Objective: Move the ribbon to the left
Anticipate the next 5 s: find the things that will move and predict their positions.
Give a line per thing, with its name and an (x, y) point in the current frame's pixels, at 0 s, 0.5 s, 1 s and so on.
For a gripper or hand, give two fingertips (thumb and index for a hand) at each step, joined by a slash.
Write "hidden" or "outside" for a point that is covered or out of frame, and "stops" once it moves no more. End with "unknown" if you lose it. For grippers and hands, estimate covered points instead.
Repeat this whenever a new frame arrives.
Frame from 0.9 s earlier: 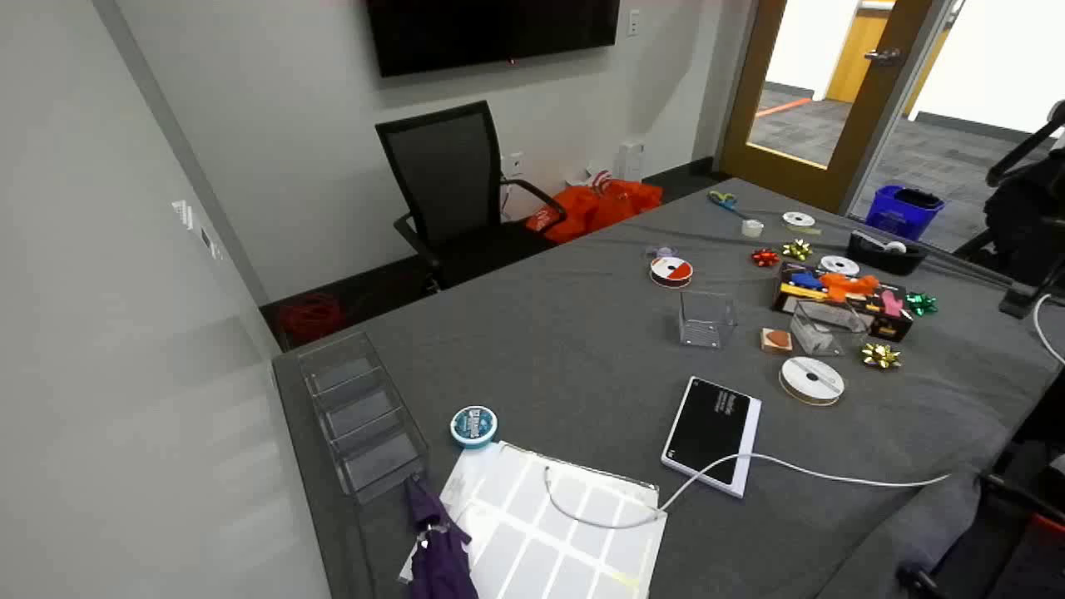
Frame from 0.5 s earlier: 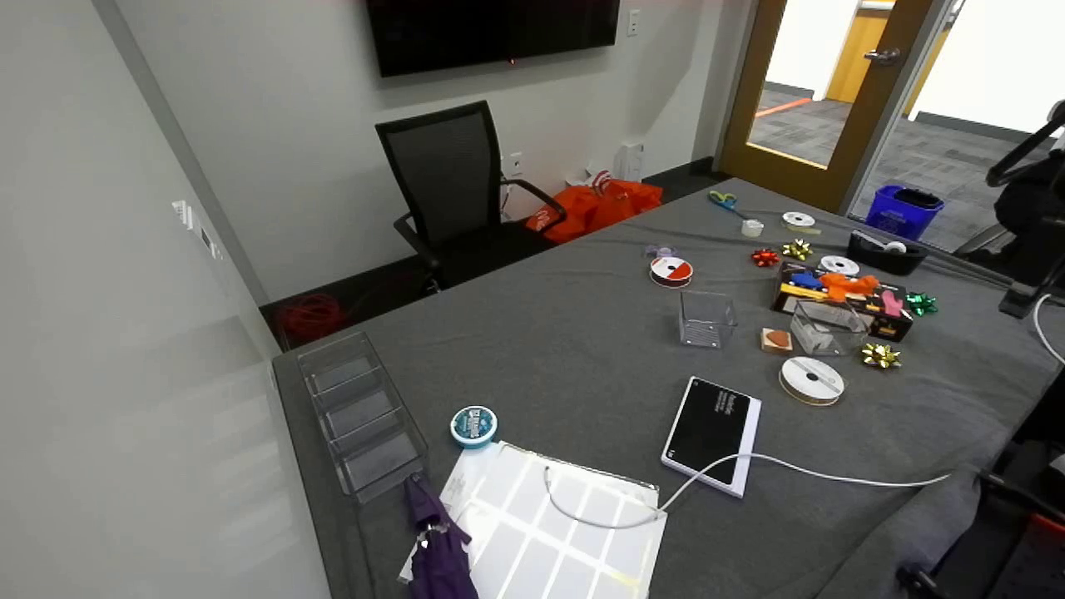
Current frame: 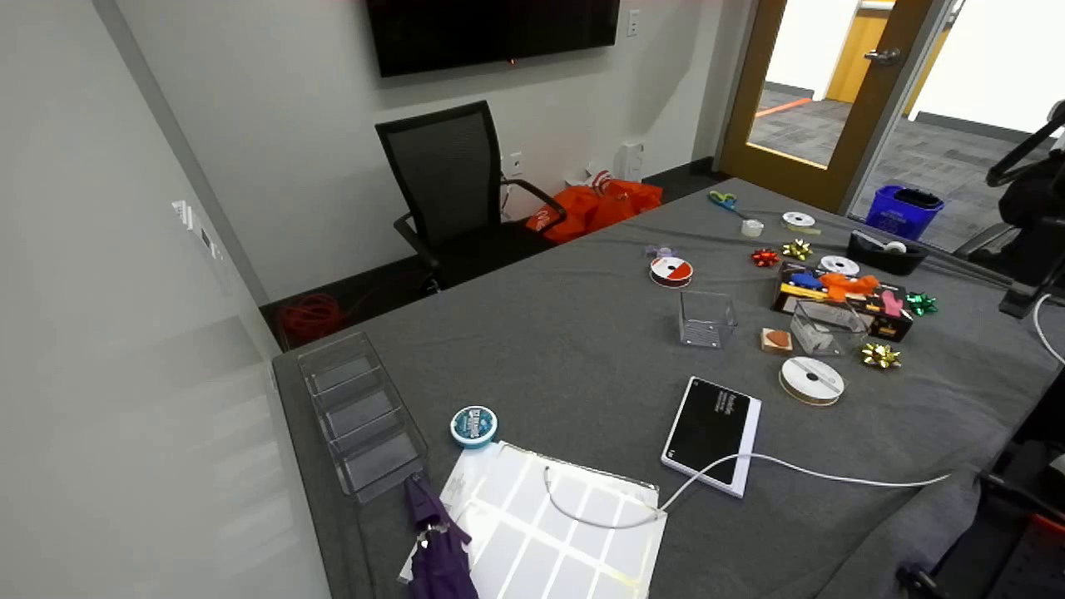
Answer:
gripper: (1052, 289)/(1014, 308) (1037, 280)/(998, 297) (1008, 269)/(971, 283) (973, 273)/(935, 289) (944, 268)/(912, 290) (936, 275)/(910, 298) (933, 281)/(906, 301) (920, 298)/(893, 312) (915, 304)/(887, 319) (923, 330)/(898, 345) (898, 343)/(875, 357)

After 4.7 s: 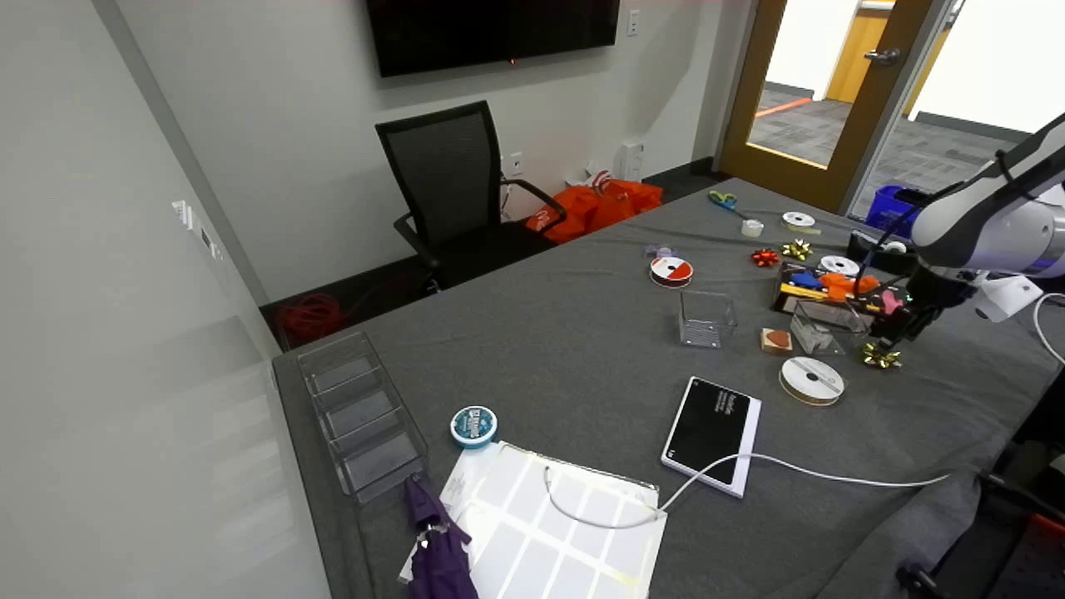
gold ribbon bow: (880, 356) (882, 355) (883, 354) (883, 350) (887, 348) (880, 341) (844, 316) (785, 292) (739, 273) (729, 268) (718, 263)
human hand: outside outside outside outside outside outside outside outside (997, 153)/(968, 173) (980, 165)/(949, 181) (963, 177)/(930, 189)
gripper: (909, 336)/(885, 351) (894, 345)/(873, 360) (882, 351)/(874, 358) (877, 346)/(876, 347) (884, 342)/(884, 342) (882, 338)/(881, 338) (844, 310)/(843, 310) (785, 283)/(785, 283) (739, 268)/(738, 268) (721, 253)/(720, 253) (721, 253)/(720, 252)

